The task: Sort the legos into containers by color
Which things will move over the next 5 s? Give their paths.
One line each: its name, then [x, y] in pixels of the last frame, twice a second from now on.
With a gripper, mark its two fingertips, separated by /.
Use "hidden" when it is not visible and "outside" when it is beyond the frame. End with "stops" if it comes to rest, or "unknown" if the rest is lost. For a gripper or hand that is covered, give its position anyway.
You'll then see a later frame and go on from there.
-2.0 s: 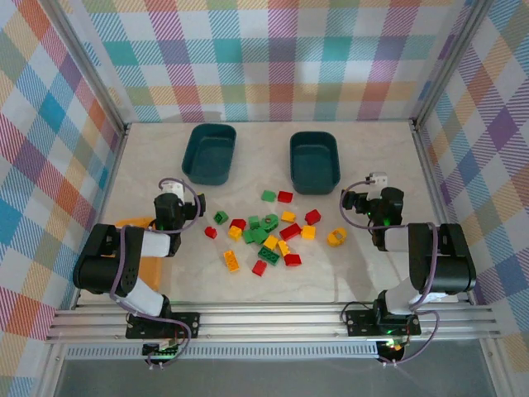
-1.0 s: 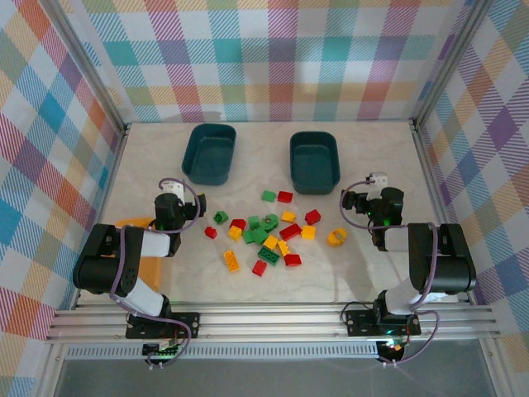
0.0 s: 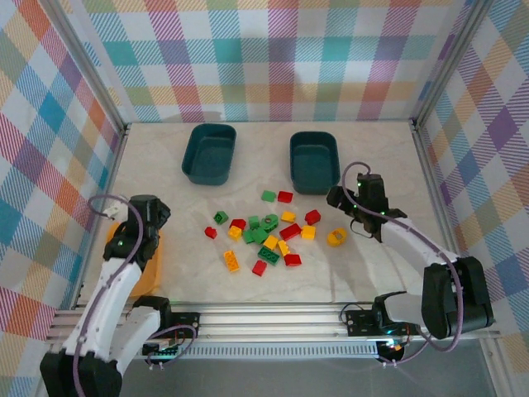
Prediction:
orange plastic container: [134, 257] [134, 257] [139, 256] [151, 252] [163, 230] [185, 196] [248, 156] [254, 150] [255, 155] stops
robot's left gripper: [133, 229]/[153, 206] [145, 243]/[163, 228] [161, 239]/[171, 232] [174, 228]/[188, 221] [180, 245]/[181, 245] [220, 174]/[221, 174] [283, 149]/[284, 150] [277, 151]/[279, 151] [272, 149]/[285, 150] [243, 131]/[266, 129] [218, 155]/[241, 148]
robot's right gripper: [333, 194]/[352, 202] [328, 197]/[346, 206] [328, 197]/[346, 205] [328, 197]/[345, 206] [328, 198]/[344, 206] [328, 198]/[345, 206] [333, 195]/[349, 203] [332, 195]/[349, 204] [331, 197]/[348, 206] [328, 187]/[349, 194] [324, 166]/[346, 169]

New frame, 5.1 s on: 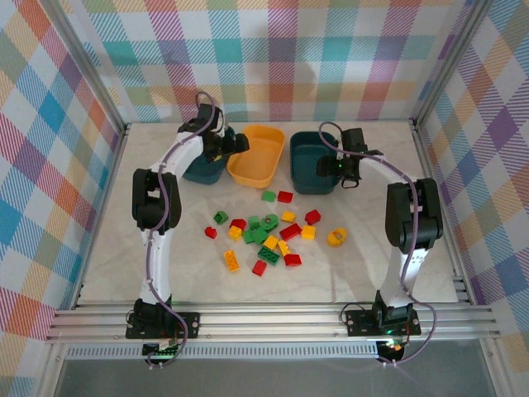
orange plastic container: [256, 156] [262, 156] [268, 157] stops
dark teal plastic container: [207, 154] [215, 155] [220, 158] stops
rounded yellow lego piece: [336, 237] [336, 237] [336, 237] [336, 237] [336, 237] [336, 237] [334, 237] [327, 211] [317, 167] hidden hidden
robot's left gripper: [222, 156]/[244, 148] [237, 151]/[257, 140] [240, 155]/[260, 143] [221, 161]/[241, 147] [204, 246]/[225, 233] [191, 243]/[212, 230] [188, 249]/[210, 236] [187, 249]/[210, 236] [190, 246]/[213, 233] [192, 239]/[216, 227] [196, 245]/[218, 231]
robot's right gripper: [321, 170]/[342, 172] [310, 168]/[328, 172] [320, 162]/[342, 167] [334, 192]/[357, 201] [331, 228]/[353, 241] [331, 227]/[348, 237] [333, 231]/[344, 236] [327, 212]/[336, 216] [314, 154]/[323, 157] [306, 149]/[322, 152] [297, 172]/[316, 173]

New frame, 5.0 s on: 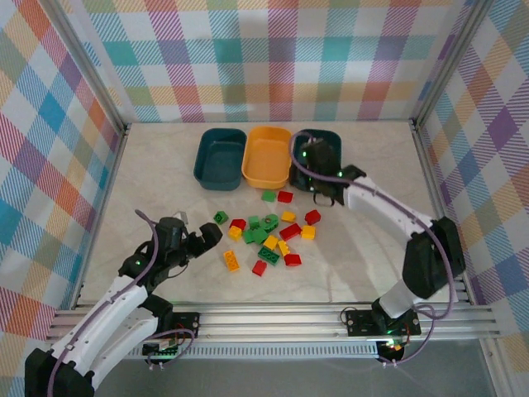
square yellow lego brick: [308, 232] [308, 232] hidden hidden hidden hidden hidden [315, 151] stops
robot's left gripper: [197, 246]/[218, 232] [206, 254]/[224, 239] [216, 244]/[236, 229] [220, 242]/[241, 229] [228, 237]/[249, 224] [229, 232]/[251, 219] [215, 233]/[239, 219] [214, 235]/[238, 222] [203, 233]/[226, 220] [223, 240]/[244, 233] [240, 244]/[259, 242]
robot's right gripper: [297, 173]/[316, 174] [301, 225]/[321, 227] [307, 227]/[326, 228] [319, 223]/[340, 226] [319, 230]/[331, 231] [324, 194]/[335, 195] [311, 155]/[321, 155] [305, 158]/[323, 159] [308, 187]/[326, 186] [329, 205]/[348, 208] [329, 204]/[347, 209]

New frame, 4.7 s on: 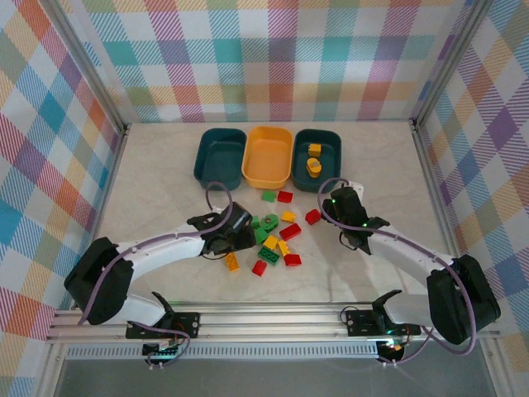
red lego brick: [260, 268] hidden hidden hidden hidden hidden hidden [273, 165] stops
robot's left gripper: [227, 244]/[248, 239] [251, 249]/[270, 252] [253, 261]/[270, 271] [256, 265]/[263, 269] [259, 224]/[267, 227] [265, 153]/[272, 153] [261, 152]/[281, 154] [216, 193]/[237, 190] [209, 206]/[227, 207] [211, 214]/[228, 215] [212, 215]/[225, 215]

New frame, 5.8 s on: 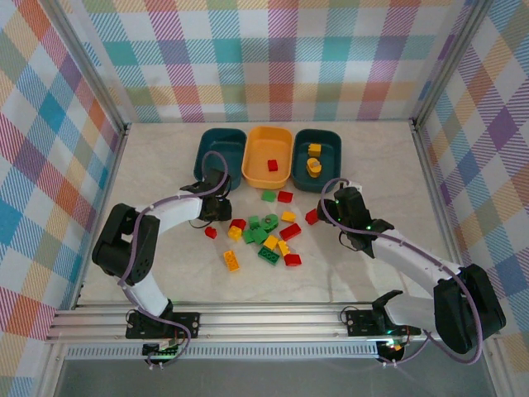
small red lego brick: [211, 232] [211, 232] [211, 232] [211, 232] [211, 232] hidden hidden hidden hidden hidden [272, 163]
robot's left gripper: [216, 213]/[225, 213] [217, 178]/[225, 177] [213, 164]/[221, 161] [209, 158]/[228, 150] [180, 228]/[202, 210] [162, 244]/[179, 220] [166, 251]/[181, 227] [174, 246]/[187, 223] [211, 235]/[228, 220] [205, 232]/[224, 216] [181, 263]/[195, 238]
robot's right gripper: [323, 204]/[343, 208] [323, 205]/[343, 209] [319, 207]/[339, 210] [315, 201]/[335, 204] [272, 234]/[290, 226] [212, 242]/[225, 226] [204, 239]/[212, 229] [219, 192]/[225, 188] [268, 157]/[276, 156] [264, 164]/[280, 160] [231, 244]/[251, 234]

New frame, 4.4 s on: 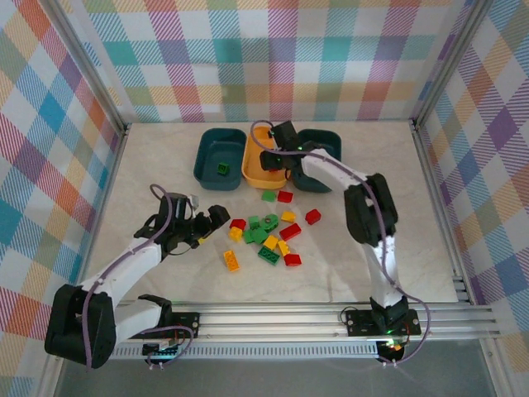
long yellow lego brick: [231, 261] [231, 261] [231, 261] [231, 261] [260, 224] [296, 178] [317, 148] hidden [317, 153] stops
robot's left gripper: [210, 233]/[228, 218] [183, 260]/[199, 237] [179, 262]/[189, 238] [183, 268]/[195, 244] [183, 261]/[197, 238] [218, 242]/[236, 225] [224, 233]/[243, 219] [212, 229]/[233, 213] [182, 257]/[196, 233] stops
robot's right gripper: [265, 161]/[280, 158] [231, 236]/[251, 227] [219, 262]/[239, 251] [223, 262]/[239, 253] [232, 254]/[239, 250] [301, 151]/[310, 152] [312, 150]/[322, 150] [303, 155]/[320, 155] [229, 231]/[240, 222] [227, 237]/[241, 224] [229, 237]/[236, 230]

